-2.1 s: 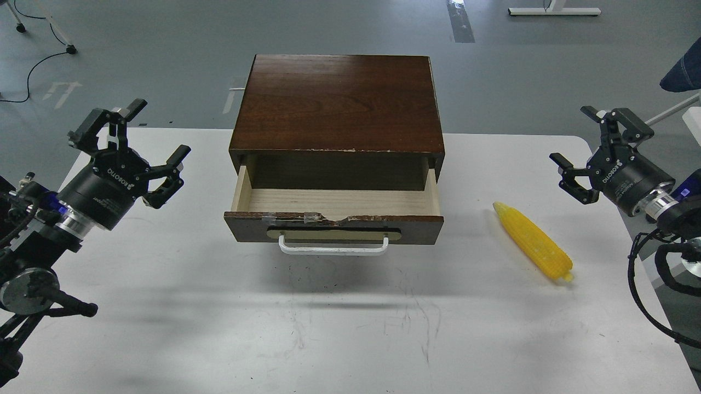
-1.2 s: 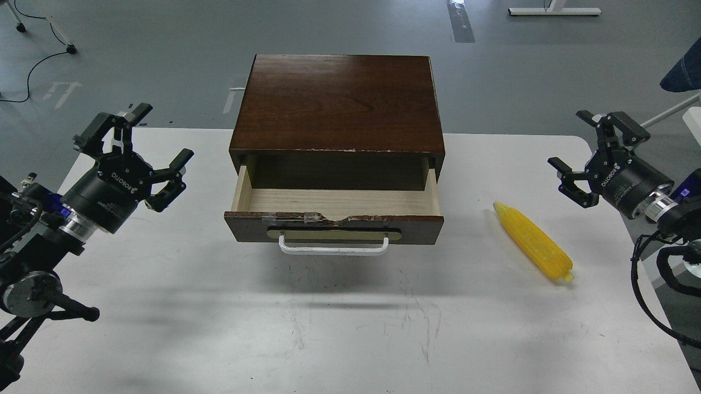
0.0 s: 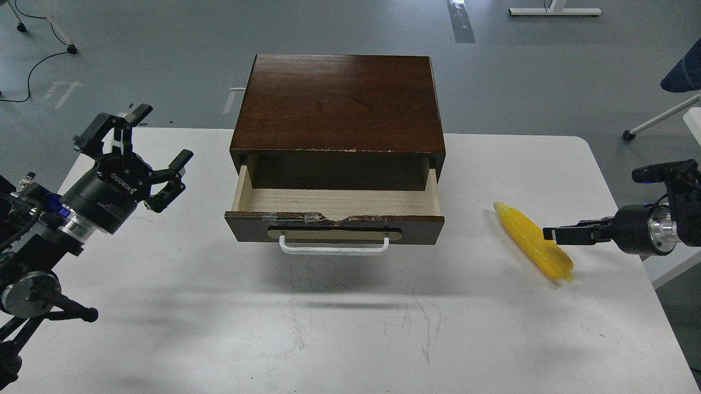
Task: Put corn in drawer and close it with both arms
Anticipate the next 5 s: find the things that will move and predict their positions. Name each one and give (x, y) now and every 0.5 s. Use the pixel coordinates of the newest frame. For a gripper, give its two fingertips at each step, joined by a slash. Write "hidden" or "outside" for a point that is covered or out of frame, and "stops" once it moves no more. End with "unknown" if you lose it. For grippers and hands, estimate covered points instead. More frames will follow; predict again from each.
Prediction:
yellow corn cob: (535, 242) (531, 231) (526, 217) (471, 163) (388, 113) (361, 157) (342, 173) (348, 194) stops
robot's left gripper: (143, 102)/(185, 144) (142, 102)/(184, 144) (141, 102)/(183, 144) (142, 102)/(184, 144) (140, 101)/(182, 143) (140, 100)/(182, 143) (138, 100)/(181, 142) (134, 98)/(176, 141) (113, 80)/(161, 123) (163, 15)/(196, 62) (378, 181)/(367, 174)
robot's right gripper: (547, 236)/(581, 230) (525, 255)/(547, 248) (531, 247)/(535, 246) (497, 103)/(502, 101) (393, 136)/(397, 131) (379, 175)/(382, 166) (360, 200)/(372, 158) (346, 167)/(367, 127) (483, 16)/(497, 48) (549, 107)/(540, 147) (551, 115)/(542, 155)

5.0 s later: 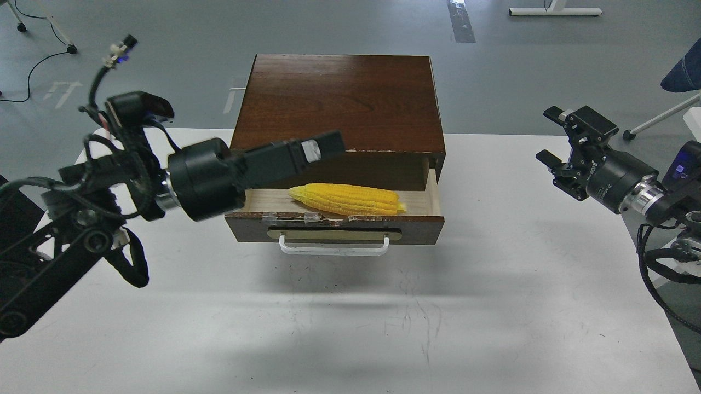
yellow corn cob: (347, 199) (347, 199) (347, 199) (347, 199) (347, 199) (347, 199) (346, 195) (346, 186) (346, 177) (346, 168) (346, 161)
wooden drawer with white handle: (334, 204) (334, 204) (334, 204) (334, 204) (334, 204) (334, 204) (334, 199) (334, 189) (335, 181) (335, 174) (336, 165)
robot's left gripper: (367, 166)/(358, 162) (420, 283)/(420, 283) (385, 290)/(385, 290) (360, 278)/(360, 278) (349, 266)/(349, 266) (347, 259)/(347, 259) (340, 248)/(340, 248) (332, 234)/(332, 234) (325, 226)/(325, 226) (323, 214)/(323, 214) (323, 207)/(323, 207)
robot's right gripper: (551, 114)/(542, 154) (548, 128)/(540, 167) (547, 137)/(539, 176) (544, 143)/(537, 182) (543, 146)/(536, 184) (539, 153)/(532, 191) (539, 156)/(532, 193) (535, 164)/(528, 201) (534, 168)/(528, 206) (535, 171)/(529, 208) (535, 176)/(529, 213)

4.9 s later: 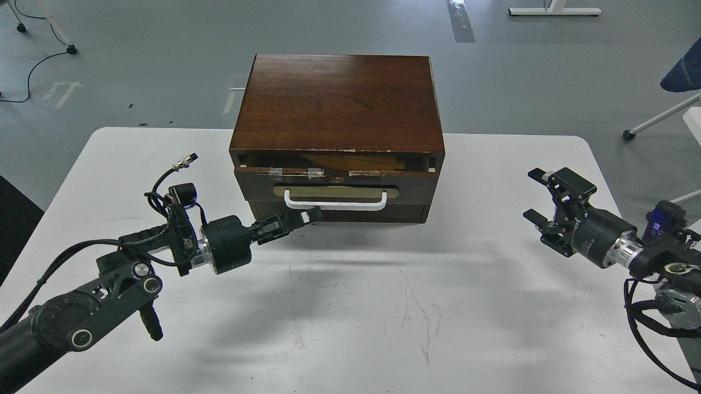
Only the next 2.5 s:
wooden drawer with white handle: (336, 166) (336, 160) (336, 154) stops
robot's left gripper: (323, 209)/(323, 209) (321, 200)/(321, 200) (319, 193)/(319, 193) (318, 188)/(318, 188) (313, 182)/(302, 200) (253, 133)/(268, 168)
robot's right gripper: (535, 175)/(529, 213) (535, 177)/(529, 215) (535, 181)/(530, 218) (535, 181)/(530, 219) (533, 181)/(527, 218) (530, 162)/(523, 199)

